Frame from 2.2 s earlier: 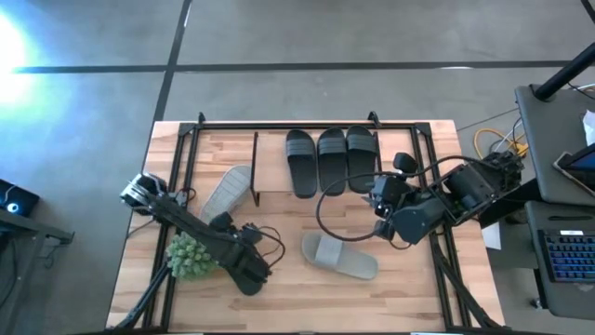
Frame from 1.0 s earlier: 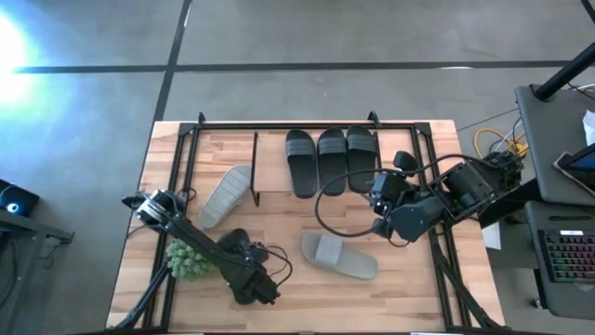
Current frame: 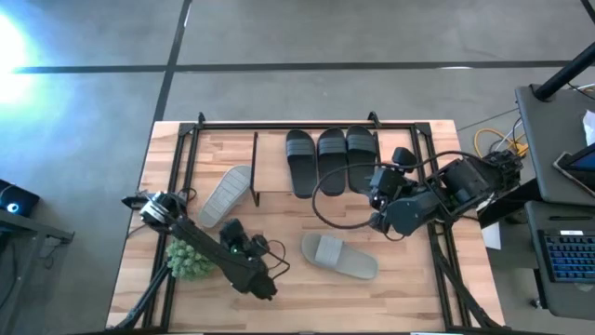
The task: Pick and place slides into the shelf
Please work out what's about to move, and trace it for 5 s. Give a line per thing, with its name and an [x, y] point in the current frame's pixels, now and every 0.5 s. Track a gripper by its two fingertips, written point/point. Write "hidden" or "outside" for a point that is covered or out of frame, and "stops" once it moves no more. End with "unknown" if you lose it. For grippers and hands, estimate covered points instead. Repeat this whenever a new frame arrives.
black slide sandal: [238, 259] [251, 216] [263, 179] [270, 162] [270, 164] [271, 161] [276, 151] [276, 158] [276, 165] stops
robot's left gripper: [242, 237]/[242, 237] [257, 210]/[257, 210] [263, 140]/[263, 140] [277, 143]/[277, 143] [275, 149]/[275, 149] [274, 143]/[275, 151] [260, 124]/[266, 135] [274, 137]/[278, 148] [271, 137]/[274, 147] [269, 141]/[269, 145] [271, 140]/[271, 140]
robot's right gripper: [361, 189]/[365, 180] [361, 181]/[365, 171] [363, 158]/[370, 149] [363, 152]/[370, 144] [363, 150]/[370, 143] [363, 151]/[370, 143] [366, 149]/[373, 141] [367, 148]/[374, 140] [366, 152]/[373, 144] stops

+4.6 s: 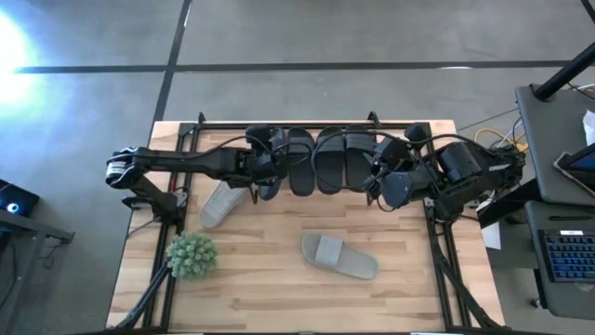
black slide sandal: [272, 165] [272, 162] [271, 161] [271, 161] [271, 162] [271, 163] [271, 163] [271, 162] [271, 159] [271, 153] [271, 153]
robot's left gripper: [270, 141]/[270, 143] [270, 140]/[270, 140] [273, 141]/[273, 142] [273, 139]/[272, 142] [277, 145]/[277, 150] [269, 138]/[272, 152] [266, 182]/[269, 194] [273, 208]/[273, 209] [275, 197]/[275, 197] [278, 200]/[278, 200] [264, 208]/[264, 208]
robot's right gripper: [365, 154]/[372, 146] [367, 152]/[374, 144] [368, 151]/[375, 143] [368, 151]/[375, 143] [368, 152]/[375, 144] [368, 152]/[375, 144] [368, 152]/[375, 144] [368, 152]/[375, 144] [367, 156]/[374, 148] [373, 162]/[379, 155] [381, 228]/[387, 222]

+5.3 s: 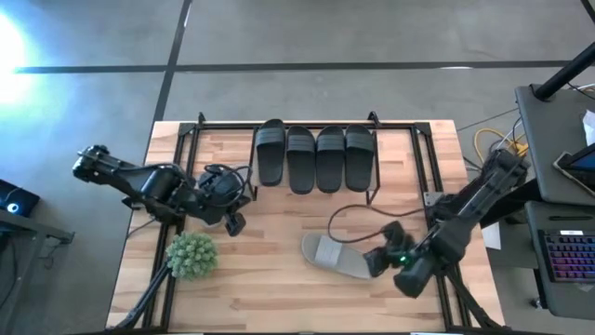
light gray slide sandal: [339, 256] [339, 256] [337, 255] [323, 231] [326, 234] [321, 231] [322, 233] [313, 224] [301, 216] stops
robot's left gripper: [250, 198]/[250, 198] [239, 203]/[239, 203] [230, 203]/[230, 203] [222, 200]/[222, 200] [222, 200]/[222, 200] [223, 201]/[223, 201] [224, 202]/[224, 202] [224, 202]/[224, 202] [224, 205]/[224, 205] [249, 234]/[249, 234] [278, 237]/[278, 237]
robot's right gripper: [365, 253]/[371, 250] [342, 265]/[350, 266] [323, 253]/[328, 254] [314, 221]/[314, 221] [316, 224]/[325, 226] [343, 237]/[349, 234] [366, 260]/[366, 260] [343, 248]/[343, 248] [312, 235]/[312, 235] [332, 235]/[332, 235] [330, 234]/[330, 234]

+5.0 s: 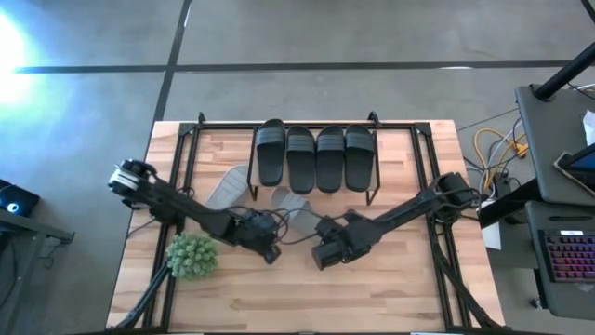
light gray slide sandal: [301, 216] [301, 215] [324, 229] [316, 224] [308, 220] [303, 216] [303, 214] [304, 215] [305, 215] [306, 205] [306, 198]
robot's left gripper: [278, 237]/[278, 237] [288, 217]/[288, 217] [285, 215]/[285, 215] [276, 227]/[276, 227] [278, 235]/[278, 235] [278, 235]/[278, 235] [277, 235]/[277, 235] [277, 235]/[277, 235] [256, 250]/[256, 250] [251, 244]/[251, 244] [250, 243]/[250, 243]
robot's right gripper: [330, 234]/[330, 234] [318, 241]/[318, 241] [307, 249]/[307, 249] [344, 240]/[344, 240] [329, 218]/[329, 218] [324, 215]/[324, 215] [320, 214]/[320, 214] [325, 248]/[325, 248] [306, 265]/[306, 265] [302, 238]/[302, 238] [308, 229]/[308, 229]

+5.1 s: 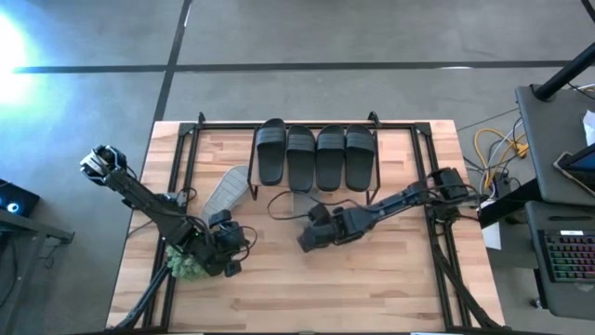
light gray slide sandal: [306, 197] [306, 194] [306, 189] [306, 188] [306, 180] [307, 175] stops
robot's left gripper: [250, 243]/[250, 243] [249, 242]/[249, 242] [249, 242]/[249, 242] [249, 242]/[249, 242] [249, 241]/[249, 241] [249, 241]/[249, 241] [231, 219]/[231, 220] [227, 201]/[231, 212] [228, 200]/[233, 210] [225, 195]/[229, 205] [219, 192]/[219, 193]
robot's right gripper: [311, 229]/[311, 229] [322, 208]/[322, 208] [316, 199]/[316, 199] [309, 215]/[309, 215] [301, 222]/[301, 222] [300, 209]/[300, 209] [306, 239]/[307, 238] [325, 241]/[334, 234] [328, 240]/[340, 232] stops

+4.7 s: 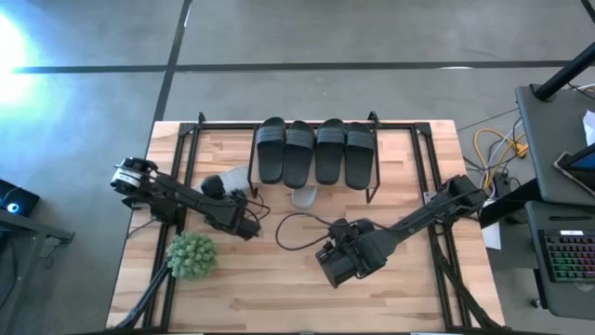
robot's left gripper: [220, 191]/[223, 198] [216, 186]/[216, 186] [216, 185]/[217, 187] [217, 189]/[223, 200] [227, 200]/[231, 211] [229, 211]/[234, 222] [225, 207]/[229, 218] [227, 196]/[231, 207] [226, 186]/[229, 197] [227, 184]/[230, 195] [219, 180]/[222, 190]

